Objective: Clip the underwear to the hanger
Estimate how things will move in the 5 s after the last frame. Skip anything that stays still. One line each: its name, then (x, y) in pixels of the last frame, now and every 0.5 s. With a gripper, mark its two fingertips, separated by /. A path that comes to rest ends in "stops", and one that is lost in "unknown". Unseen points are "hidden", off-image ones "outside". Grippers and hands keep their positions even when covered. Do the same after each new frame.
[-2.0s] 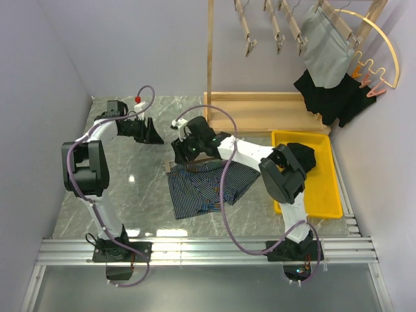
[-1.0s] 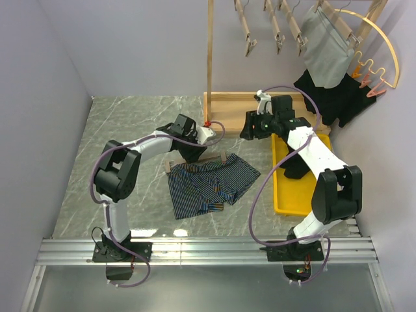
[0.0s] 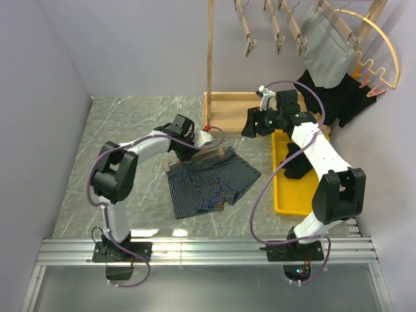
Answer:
navy striped underwear: (209, 183) (208, 160) (210, 160) (213, 174) (207, 193) (208, 199) stops
wooden clip hanger: (194, 157) (200, 132) (207, 134) (206, 144) (196, 159) (193, 168) (193, 167) (192, 168) stops
robot's left gripper: (188, 154)/(189, 158) (187, 124)/(189, 129) (195, 131)/(196, 136) (192, 135)/(192, 141) (181, 152)/(182, 158) (185, 170)/(185, 175) (186, 165)/(187, 170) (186, 165)/(188, 172) (196, 144)/(201, 165) (208, 151)/(209, 166) (216, 156)/(216, 168)
robot's right gripper: (242, 133)/(253, 131) (245, 122)/(256, 118) (250, 121)/(261, 113) (245, 135)/(253, 128) (244, 135)/(251, 131) (240, 154)/(246, 153) (225, 161)/(228, 160) (226, 160)/(226, 160) (221, 162)/(221, 162) stops

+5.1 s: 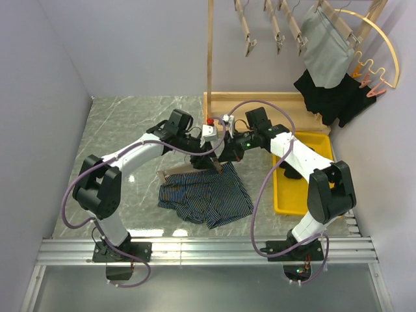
robot's left gripper: (216, 157)/(216, 168) (216, 158)/(216, 165) (216, 160)/(216, 165) (215, 161)/(216, 166) (215, 162)/(215, 167) (215, 163)/(215, 167) (215, 163)/(215, 167) (214, 162)/(214, 166) (214, 163)/(214, 168) stops
robot's right gripper: (218, 160)/(218, 160) (218, 161)/(218, 161) (218, 162)/(220, 158) (234, 158)/(237, 153) (227, 169)/(229, 161) (225, 169)/(226, 168) (225, 168)/(225, 168) (224, 168)/(224, 168) stops

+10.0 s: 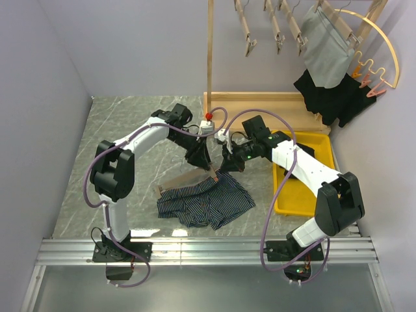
navy striped underwear: (209, 201) (210, 201) (210, 201) (210, 201) (210, 200) (211, 200) (211, 200) (211, 199) (211, 197) (214, 195) (222, 194)
wooden clip hanger: (185, 178) (185, 179) (185, 180) (185, 180) (186, 179) (187, 178) (187, 177) (187, 177) (187, 175) (197, 169) (216, 160)
robot's left gripper: (211, 163)/(210, 169) (211, 168)/(211, 168) (211, 166)/(211, 166) (212, 165)/(211, 169) (206, 151)/(206, 160) (167, 135)/(179, 153) (171, 165)/(182, 183) (182, 169)/(188, 181) (185, 174)/(187, 180) (192, 162)/(193, 168) (214, 154)/(213, 161)
robot's right gripper: (220, 171)/(220, 171) (220, 171)/(220, 171) (219, 170)/(219, 170) (219, 170)/(219, 170) (220, 169)/(220, 169) (221, 167)/(221, 167) (221, 166)/(221, 166) (221, 166)/(221, 166) (222, 167)/(223, 163) (234, 139)/(241, 129) (240, 155)/(248, 146)

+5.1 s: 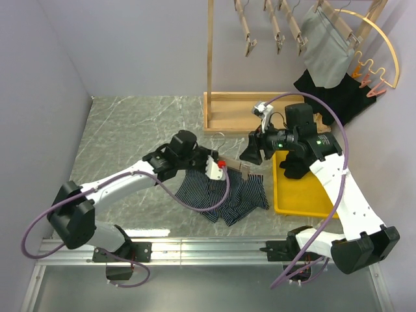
navy striped underwear: (223, 194) (232, 188) (233, 187) (232, 187) (234, 186) (255, 165) (283, 136) (311, 96) (308, 72) (308, 55) (304, 45)
wooden clip hanger: (219, 159) (230, 154) (232, 155) (231, 155) (233, 154) (257, 134) (290, 105) (315, 64) (318, 40) (320, 26) (319, 18)
robot's left gripper: (217, 153)/(216, 160) (230, 147)/(228, 154) (231, 148)/(229, 154) (231, 146)/(230, 153) (230, 145)/(229, 151) (223, 118)/(228, 144) (219, 118)/(229, 145) (218, 123)/(227, 150) (214, 128)/(223, 154) (212, 132)/(222, 157) (207, 131)/(218, 156)
robot's right gripper: (240, 157)/(248, 147) (242, 164)/(250, 156) (244, 163)/(247, 160) (243, 164)/(246, 161) (244, 162)/(245, 160) (265, 141)/(267, 140) (303, 115)/(305, 115) (327, 83)/(330, 82) (325, 54)/(328, 54) (326, 35)/(328, 35) (321, 31)/(323, 30)

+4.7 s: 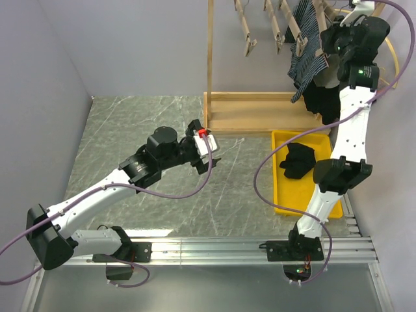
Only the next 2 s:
navy striped underwear: (307, 47) (302, 44) (299, 45) (302, 51) (306, 59)
robot's left gripper: (210, 132)/(220, 157) (205, 130)/(216, 155) (203, 132)/(215, 157) (203, 132)/(214, 157) (203, 125)/(217, 147)
robot's right gripper: (323, 33)/(325, 32) (318, 27)/(320, 27) (315, 27)/(317, 27) (316, 29)/(320, 29) (313, 30)/(335, 29)

